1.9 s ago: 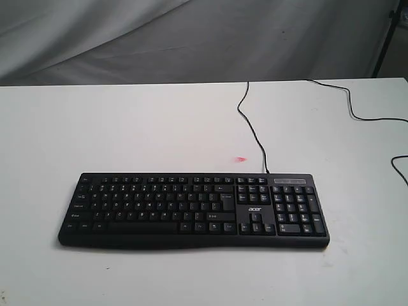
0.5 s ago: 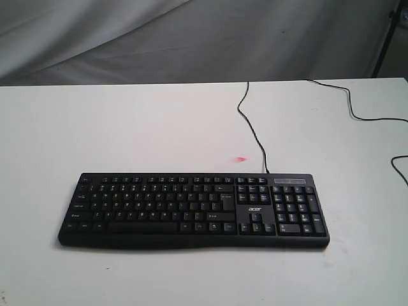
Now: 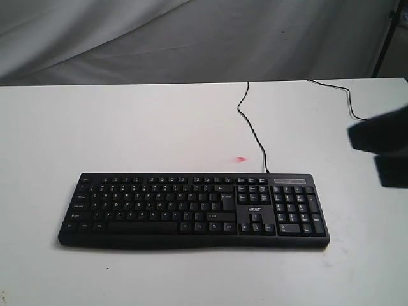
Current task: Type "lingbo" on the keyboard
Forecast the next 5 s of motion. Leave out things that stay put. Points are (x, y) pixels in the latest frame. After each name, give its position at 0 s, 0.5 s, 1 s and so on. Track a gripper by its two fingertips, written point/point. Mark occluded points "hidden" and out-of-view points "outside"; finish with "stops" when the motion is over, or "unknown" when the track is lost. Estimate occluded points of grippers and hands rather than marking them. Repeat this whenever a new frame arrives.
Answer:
robot's right gripper: (352, 135)/(352, 135) (174, 161)/(174, 161) (154, 182)/(154, 182) (172, 193)/(172, 193) (174, 199)/(174, 199) (175, 199)/(175, 199) (175, 202)/(175, 202) (173, 208)/(173, 208) (175, 205)/(175, 205) (176, 207)/(176, 207) (169, 189)/(169, 189)

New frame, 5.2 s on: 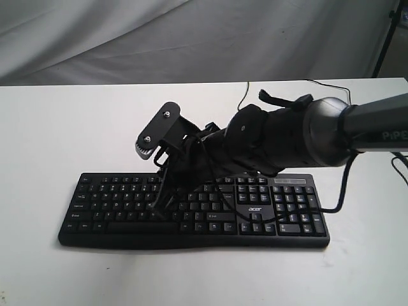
robot's right gripper: (160, 178)/(160, 178) (161, 193)/(161, 193) (161, 192)/(161, 192) (163, 199)/(163, 199) (162, 198)/(162, 198) (149, 195)/(149, 195) (144, 206)/(144, 206) (143, 213)/(143, 213) (146, 219)/(146, 219) (147, 219)/(147, 219) (144, 212)/(144, 212)

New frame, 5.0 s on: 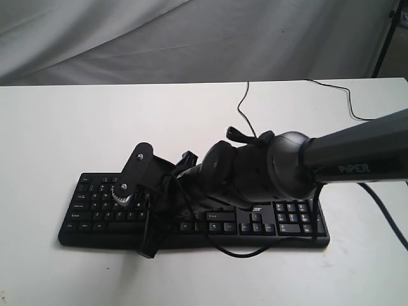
robot's right gripper: (144, 212)/(144, 212) (142, 206)/(142, 206) (123, 188)/(123, 188) (129, 204)/(129, 204) (129, 202)/(129, 202) (131, 207)/(131, 207) (126, 194)/(126, 194) (136, 200)/(136, 200) (139, 215)/(139, 215) (129, 211)/(129, 211) (132, 217)/(132, 217)

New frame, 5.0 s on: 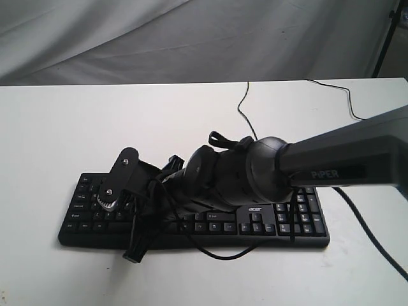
robot's right gripper: (132, 217)/(132, 217) (134, 219)/(134, 219) (134, 217)/(134, 217) (142, 202)/(142, 202) (165, 186)/(165, 186) (173, 190)/(173, 190) (174, 195)/(174, 195) (173, 193)/(173, 193) (179, 172)/(179, 172) (259, 171)/(259, 171) (294, 183)/(294, 183)

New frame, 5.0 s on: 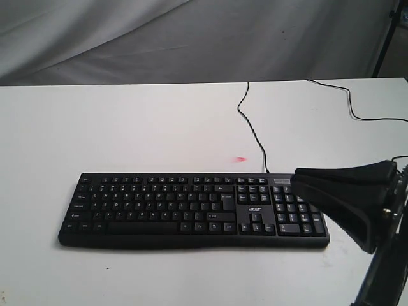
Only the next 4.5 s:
robot's right gripper: (294, 183)/(294, 183) (405, 106)/(405, 106) outside outside outside outside outside stops

